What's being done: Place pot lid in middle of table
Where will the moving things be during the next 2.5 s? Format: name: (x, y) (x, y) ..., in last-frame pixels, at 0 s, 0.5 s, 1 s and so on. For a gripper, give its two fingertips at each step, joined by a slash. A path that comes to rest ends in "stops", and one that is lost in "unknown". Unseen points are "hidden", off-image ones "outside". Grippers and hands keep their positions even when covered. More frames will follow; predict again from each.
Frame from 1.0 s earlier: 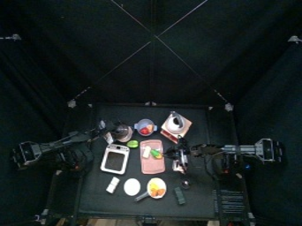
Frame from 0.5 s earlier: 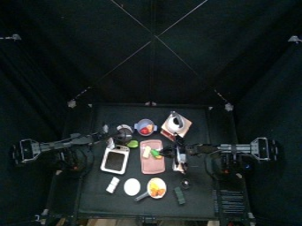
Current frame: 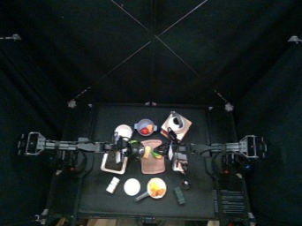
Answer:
transparent pot lid: (136, 151) (145, 164) (144, 165) (143, 167) stops
robot's left gripper: (136, 147)/(136, 156) (145, 161)/(144, 170) (148, 165)/(146, 173) (145, 166)/(144, 174) stops
robot's right gripper: (155, 152)/(156, 148) (158, 159)/(159, 154) (161, 158)/(162, 154) stops

